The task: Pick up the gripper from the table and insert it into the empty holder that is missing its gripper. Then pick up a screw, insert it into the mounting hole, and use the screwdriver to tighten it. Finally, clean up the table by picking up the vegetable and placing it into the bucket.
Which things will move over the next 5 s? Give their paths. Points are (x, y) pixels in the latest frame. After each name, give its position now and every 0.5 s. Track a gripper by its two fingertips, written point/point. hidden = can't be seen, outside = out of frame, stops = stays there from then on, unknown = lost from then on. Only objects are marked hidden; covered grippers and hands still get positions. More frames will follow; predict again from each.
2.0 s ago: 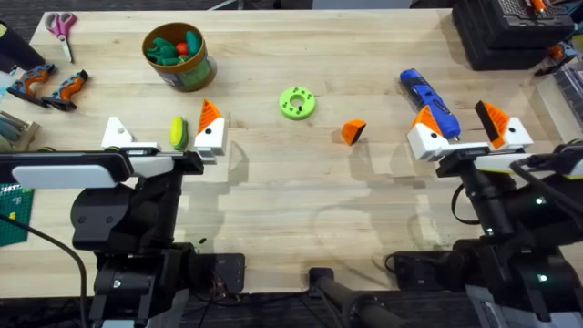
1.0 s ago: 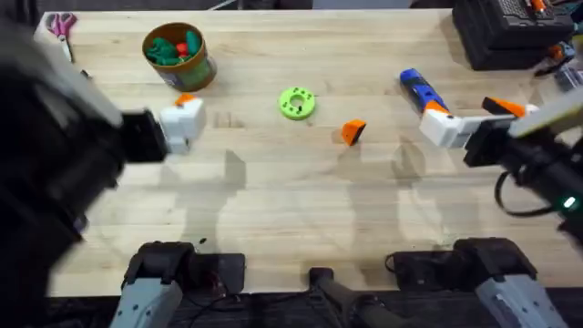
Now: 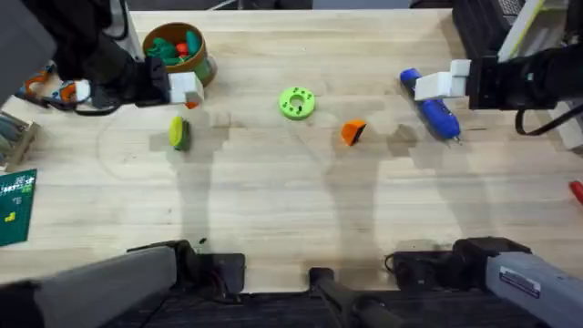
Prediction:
left gripper: (111, 95)/(191, 107) (129, 113)/(201, 121) (126, 110)/(203, 117) (109, 92)/(200, 101) (93, 72)/(196, 78) (106, 60)/(206, 55) (150, 83)/(235, 81) (180, 106)/(261, 127) (197, 110)/(275, 145) stops
right gripper: (421, 95)/(474, 91) (421, 95)/(474, 91) (421, 95)/(474, 91) (421, 95)/(474, 91) (421, 95)/(474, 91) (421, 95)/(474, 91) (421, 95)/(474, 91) (421, 95)/(474, 91) (421, 95)/(474, 91) (421, 95)/(474, 91) (404, 103)/(456, 96)

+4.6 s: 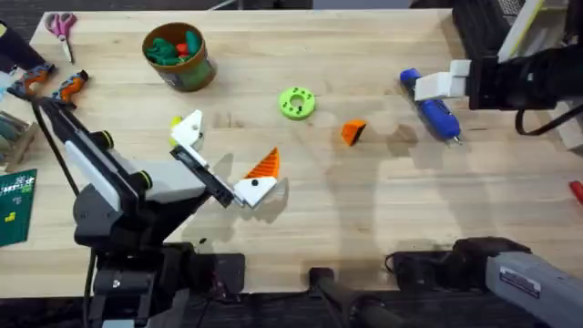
orange gripper finger with black pad: (353, 132) (353, 132) (353, 132) hidden (353, 132) (351, 133) (334, 121) (297, 110) (263, 130) (247, 143) (244, 145)
left gripper: (200, 110)/(277, 147) (200, 112)/(276, 146) (200, 113)/(276, 145) (200, 113)/(276, 145) (200, 113)/(276, 145) (200, 113)/(276, 145) (202, 113)/(277, 147) (209, 115)/(281, 153) (217, 119)/(286, 162) (221, 121)/(289, 167) (221, 121)/(289, 168)
right gripper: (421, 95)/(474, 91) (400, 105)/(452, 97) (374, 122)/(421, 106) (338, 149)/(375, 122) (336, 144)/(373, 119) (344, 137)/(365, 123) (334, 119)/(343, 118) (298, 104)/(308, 111) (270, 121)/(278, 129) (257, 134)/(265, 142) (254, 136)/(262, 144)

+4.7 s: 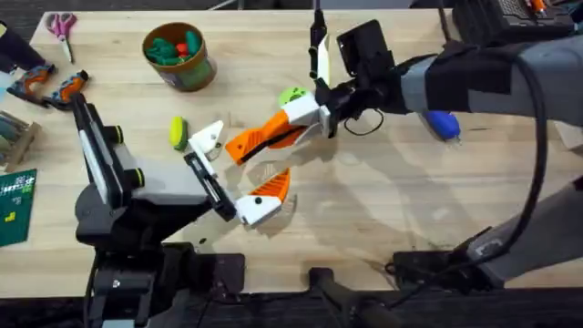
orange gripper finger with black pad: (248, 145) (241, 145) (235, 146) (229, 144) (226, 139) (222, 135) (219, 133) (220, 135) (229, 138) stops
left gripper: (221, 121)/(290, 168) (221, 121)/(289, 168) (221, 121)/(289, 168) (221, 121)/(289, 167) (219, 121)/(288, 165) (214, 119)/(283, 159) (211, 118)/(281, 156) (220, 120)/(283, 158) (255, 128)/(289, 167) stops
right gripper: (258, 136)/(266, 144) (252, 136)/(260, 144) (245, 136)/(254, 145) (239, 135)/(248, 144) (230, 130)/(240, 138) (225, 127)/(235, 136) (221, 125)/(231, 135) (221, 124)/(234, 137) (224, 116)/(246, 138) (262, 81)/(277, 101) (305, 62)/(314, 75)

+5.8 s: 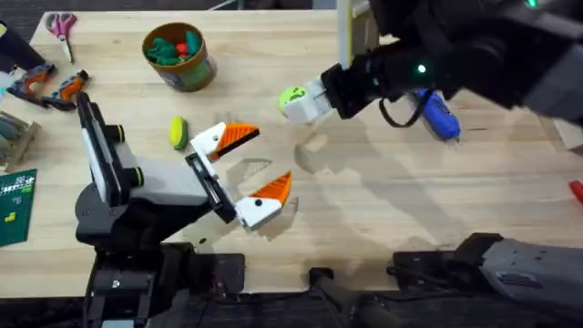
small black screw: hidden hidden hidden hidden hidden hidden hidden hidden hidden (293, 107) (283, 71)
right gripper: (295, 116)/(307, 114) (285, 118)/(299, 112) (284, 116)/(298, 108) (289, 114)/(303, 106) (293, 116)/(306, 107) (295, 114)/(305, 106) (297, 112)/(303, 107) (297, 110)/(301, 106) (294, 108)/(299, 104) (291, 106)/(296, 102) (281, 69)/(285, 67)

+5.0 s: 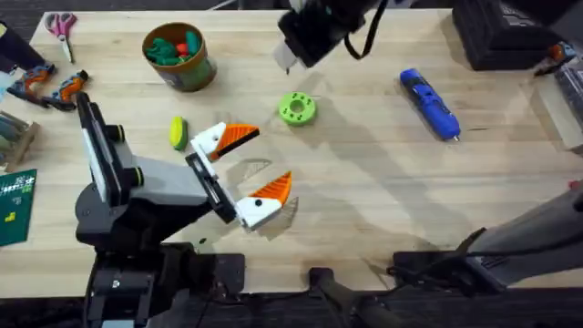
right gripper: (285, 69)/(290, 67) (226, 101)/(231, 98) (204, 127)/(208, 124) (206, 128)/(211, 125) (205, 128)/(209, 125) (206, 135)/(211, 131) (208, 136)/(213, 132) stops

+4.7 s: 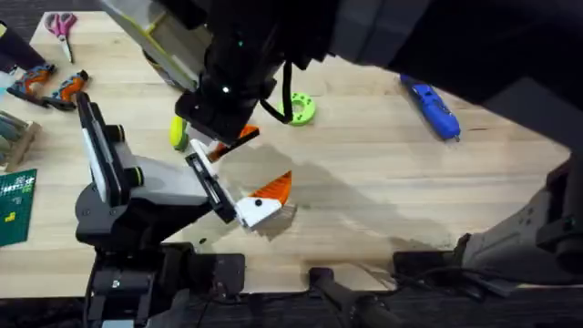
right gripper: (210, 139)/(214, 136) (210, 139)/(215, 136) (209, 140)/(214, 137) (208, 141)/(213, 137) (209, 141)/(213, 138) (210, 141)/(214, 138) (211, 141)/(216, 138) (211, 141)/(215, 137) (212, 140)/(217, 137) (216, 141)/(220, 138) (219, 147)/(224, 143)

